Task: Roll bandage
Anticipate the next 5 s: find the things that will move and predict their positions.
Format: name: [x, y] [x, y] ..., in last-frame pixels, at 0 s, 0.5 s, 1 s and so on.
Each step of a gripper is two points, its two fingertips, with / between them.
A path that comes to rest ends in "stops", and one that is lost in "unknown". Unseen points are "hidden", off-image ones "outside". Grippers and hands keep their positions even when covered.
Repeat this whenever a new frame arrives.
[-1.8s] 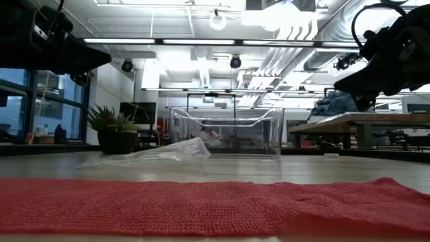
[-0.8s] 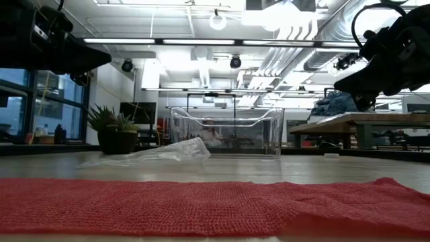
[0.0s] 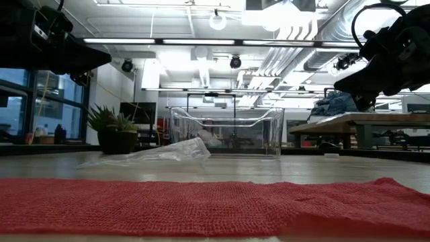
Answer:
robot's left gripper: [113, 60]/[113, 60] [113, 60]/[113, 60] [112, 60]/[112, 60] [113, 60]/[113, 60] [113, 56]/[113, 56] outside outside outside outside outside outside
robot's right gripper: [336, 99]/[336, 99] [336, 99]/[336, 99] [336, 99]/[336, 99] [336, 99]/[336, 99] [336, 99]/[336, 99] [336, 99]/[336, 99] [336, 99]/[336, 99] [324, 66]/[324, 66] [323, 64]/[323, 64] [321, 72]/[321, 72] [320, 73]/[320, 73]

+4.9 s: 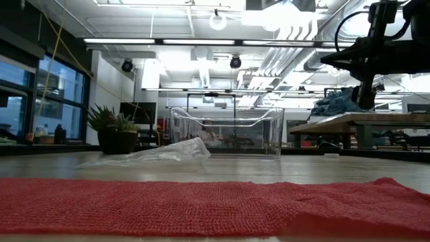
red bandage: [208, 207] [208, 207] [208, 207] [208, 207] [208, 207] [207, 206] [194, 196] [158, 176] [128, 167] stops
robot's right gripper: [320, 73]/[320, 73] [319, 74]/[319, 74] [323, 67]/[323, 67] [369, 84]/[369, 84] [389, 91]/[389, 91] [394, 181]/[394, 181] [393, 238]/[393, 238] [351, 190]/[351, 190] [341, 168]/[341, 168] [215, 119]/[215, 119] [209, 127]/[221, 137]

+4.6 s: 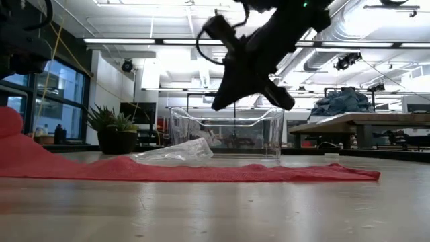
clear plastic wrapper: [168, 153] [168, 153] [168, 153] [168, 109] [199, 94] [252, 118] [304, 142] [325, 152] stops
robot's right gripper: [217, 123]/[217, 123] [204, 132]/[219, 145] [187, 143]/[204, 159] [188, 119]/[188, 119] [275, 51]/[275, 51] [322, 76]/[322, 76] [305, 100]/[311, 101] [309, 84]/[320, 89] [313, 74]/[323, 81] [323, 61]/[333, 72] [329, 53]/[341, 65]

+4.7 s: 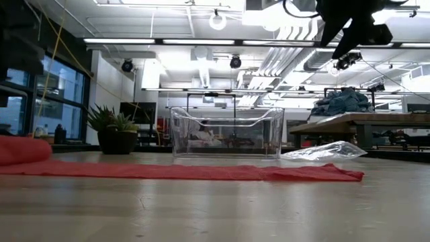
red bandage: [134, 168] [134, 168] [134, 168] [134, 168] [134, 168] [136, 168] [143, 169] [153, 169] [163, 169] [178, 169] [185, 171]
robot's left gripper: outside outside outside outside outside outside outside outside [58, 142]/[58, 142] [72, 132]/[72, 132] [78, 135]/[78, 135]
robot's right gripper: [325, 58]/[335, 69] [339, 64]/[344, 70] [346, 129]/[346, 129] [325, 175]/[325, 175] [331, 178]/[331, 178] [338, 191]/[338, 191] [362, 190]/[362, 190] [360, 189]/[360, 189] [358, 189]/[358, 189] [417, 200]/[417, 200] outside

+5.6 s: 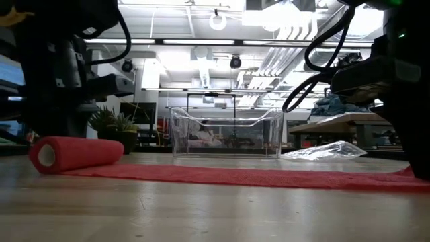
red bandage: [185, 171] [203, 171] [221, 172] [232, 172] [233, 172] [234, 172] [247, 172] [257, 172] [234, 172] [238, 172] [271, 170]
robot's left gripper: [77, 169]/[77, 169] [105, 145]/[105, 145] [172, 104]/[172, 104] [127, 125]/[127, 125] [117, 162]/[117, 162] [127, 168]/[127, 168] [156, 151]/[156, 151] [218, 97]/[218, 97] [131, 115]/[131, 115] [117, 173]/[117, 173] [189, 137]/[189, 137]
robot's right gripper: outside outside outside outside [391, 176]/[391, 176] [384, 187]/[384, 187] [382, 203]/[382, 203] [371, 181]/[371, 181] [376, 172]/[376, 172] [364, 171]/[364, 171] [376, 174]/[376, 174]

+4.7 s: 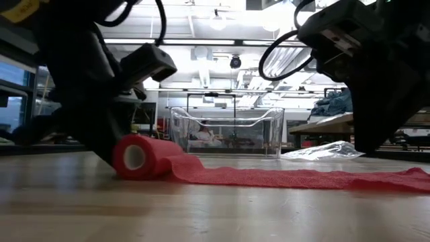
red bandage: [239, 172] [292, 169] [323, 167] [321, 167] [318, 167] [318, 167] [322, 167] [333, 166] [325, 166] [320, 167] [339, 165]
robot's left gripper: [134, 176]/[134, 176] [218, 112]/[218, 112] [223, 104]/[223, 104] [218, 112]/[218, 112] [209, 124]/[209, 124] [207, 137]/[207, 137] [235, 170]/[235, 170] [289, 140]/[289, 140] [322, 68]/[322, 68] [228, 161]/[228, 161] [292, 138]/[292, 138]
robot's right gripper: [365, 172]/[365, 172] [389, 169]/[389, 169] outside outside outside outside outside outside outside outside outside

